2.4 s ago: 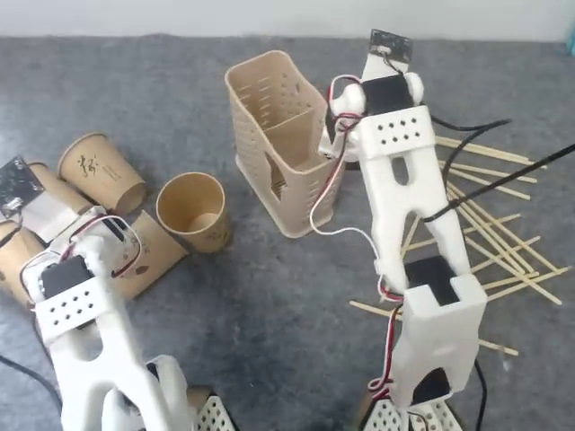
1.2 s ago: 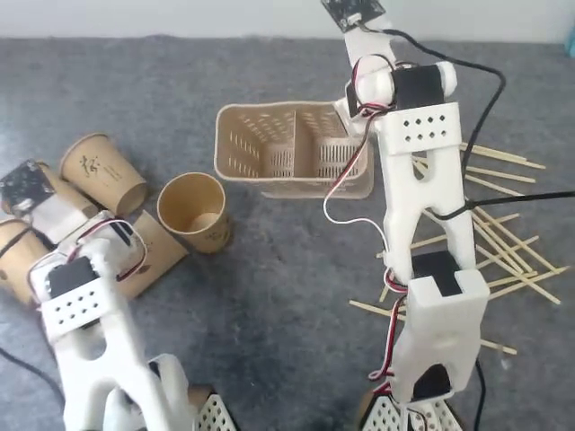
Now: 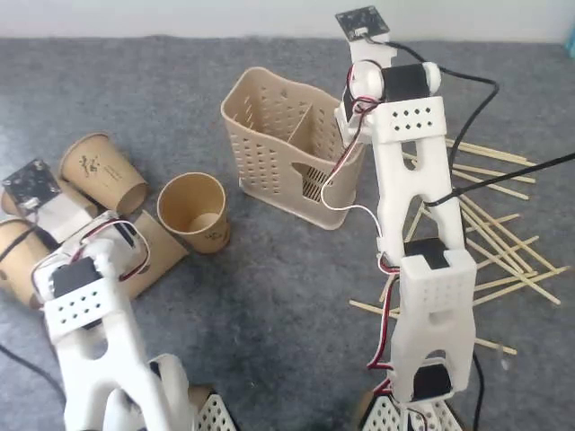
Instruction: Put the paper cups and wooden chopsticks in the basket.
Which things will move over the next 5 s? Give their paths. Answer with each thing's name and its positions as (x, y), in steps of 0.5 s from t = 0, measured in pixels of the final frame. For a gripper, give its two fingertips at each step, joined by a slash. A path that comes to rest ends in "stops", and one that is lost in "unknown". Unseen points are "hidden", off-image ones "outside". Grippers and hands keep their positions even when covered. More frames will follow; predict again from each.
beige perforated plastic basket: (296, 148) (296, 148) (296, 148) (296, 148) (296, 148) (295, 143) (292, 136) (297, 135) (304, 135) stops
left gripper: (124, 255)/(113, 262) (124, 255)/(113, 262) (125, 254)/(114, 262) (126, 254)/(115, 261) (126, 254)/(115, 261) (125, 254)/(114, 261) (124, 254)/(113, 261) (124, 254)/(113, 261) (124, 254)/(113, 261) (121, 251)/(110, 258) (116, 232)/(102, 240)
right gripper: (356, 151)/(367, 149) (379, 126)/(392, 125) (344, 192)/(358, 188) (347, 224)/(359, 222) (352, 226)/(363, 227) (340, 215)/(351, 218) (326, 201)/(336, 204) (327, 194)/(337, 199) (337, 192)/(347, 196) (343, 197)/(353, 200) (347, 221)/(358, 221)

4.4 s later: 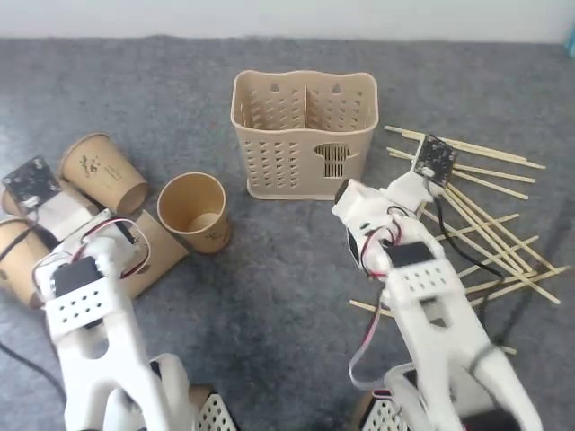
brown paper cup: (195, 213) (195, 213) (195, 213) (191, 211) (190, 211) (195, 213) (197, 212) (205, 209) (199, 175) (227, 144) (278, 118)
left gripper: (124, 254)/(113, 261) (110, 239)/(97, 247) (142, 207)/(121, 214) (165, 198)/(138, 206) (185, 187)/(150, 196) (184, 178)/(145, 183) (177, 186)/(144, 184) (179, 196)/(166, 195) (174, 167)/(165, 166) (201, 138)/(192, 138) (251, 115)/(242, 115)
right gripper: (341, 192)/(351, 196) (347, 215)/(358, 215) (347, 242)/(358, 242) (349, 241)/(360, 241) (350, 241)/(361, 241) (350, 241)/(361, 241) (350, 241)/(361, 241) (350, 241)/(361, 241) (353, 231)/(364, 232) (355, 226)/(366, 227) (357, 225)/(368, 227)

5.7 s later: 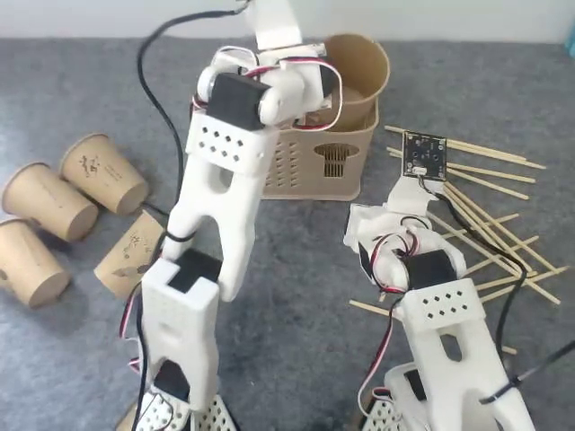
brown paper cup: (349, 83) (339, 116) stops
brown paper cup: (140, 256) (140, 256) (140, 256) (140, 256) (139, 256) (135, 254) (138, 255) (178, 252) (219, 249) (227, 250) (227, 251)
left gripper: (322, 84)/(312, 84) (329, 56)/(266, 72) (164, 101)/(85, 135) outside outside outside outside outside outside outside outside
right gripper: (359, 224)/(370, 226) (359, 224)/(370, 226) (322, 257)/(332, 253) (241, 253)/(247, 244) (178, 251)/(185, 243) (162, 245)/(169, 237) (168, 252)/(175, 244) (189, 265)/(195, 255) (210, 278)/(214, 267) (225, 254)/(231, 245) (239, 221)/(247, 214)

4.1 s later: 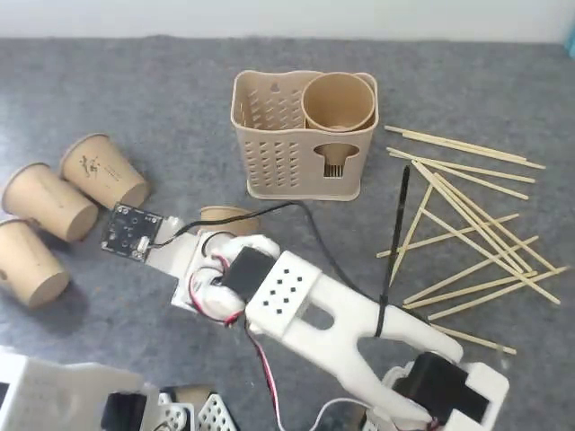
brown paper cup: (227, 249) (227, 250) (227, 258) (224, 290) (221, 315) (218, 315) (218, 325) (219, 342) (229, 325) (239, 308) (243, 301)
right gripper: (214, 280)/(218, 269) (228, 247)/(234, 238) (239, 226)/(246, 219) (237, 253)/(243, 244) (234, 278)/(239, 268) (227, 294)/(230, 284) (227, 306)/(227, 295) (230, 314)/(229, 304) (252, 286)/(255, 276) (274, 257)/(280, 248) (263, 280)/(269, 271)

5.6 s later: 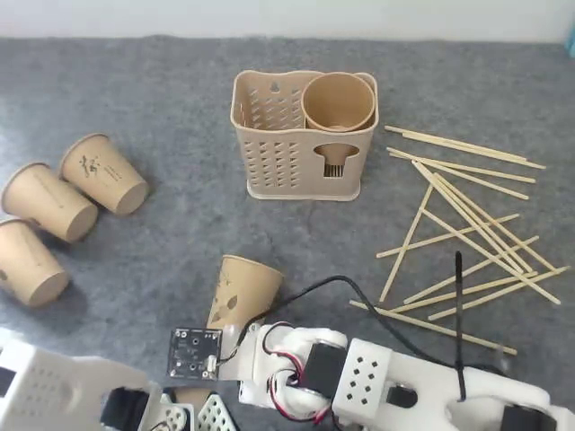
brown paper cup: (243, 301) (241, 276) (223, 249) (223, 249) (223, 249) (220, 251) (203, 255) (170, 260) (156, 260) (156, 260) (162, 260)
right gripper: (268, 368)/(270, 357) (244, 326)/(248, 316) (216, 292)/(222, 282) (232, 280)/(240, 270) (244, 242)/(255, 232) (254, 228)/(267, 217) (225, 240)/(237, 229) (170, 243)/(182, 232) (151, 241)/(164, 230) (162, 244)/(180, 233) (189, 257)/(198, 251)

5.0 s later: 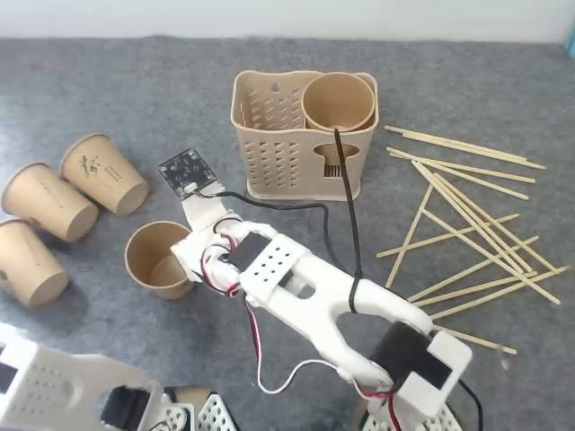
brown paper cup: (162, 260) (163, 238) (210, 131) (324, 47) (348, 75) (344, 95) (339, 108) stops
brown paper cup: (23, 262) (23, 262) (23, 262) (23, 262) (23, 262) (23, 262) (23, 262) (31, 265) (48, 275) (59, 289) (59, 289)
left gripper: outside outside outside outside outside outside outside outside (37, 248)/(19, 261) (65, 258)/(28, 275) (75, 255)/(27, 278)
right gripper: (189, 257)/(198, 251) (188, 228)/(198, 221) (239, 123)/(252, 117) (356, 45)/(373, 42) (378, 75)/(390, 75) (383, 105)/(400, 103) (393, 129)/(419, 126) (391, 163)/(411, 158) (384, 178)/(402, 172) stops

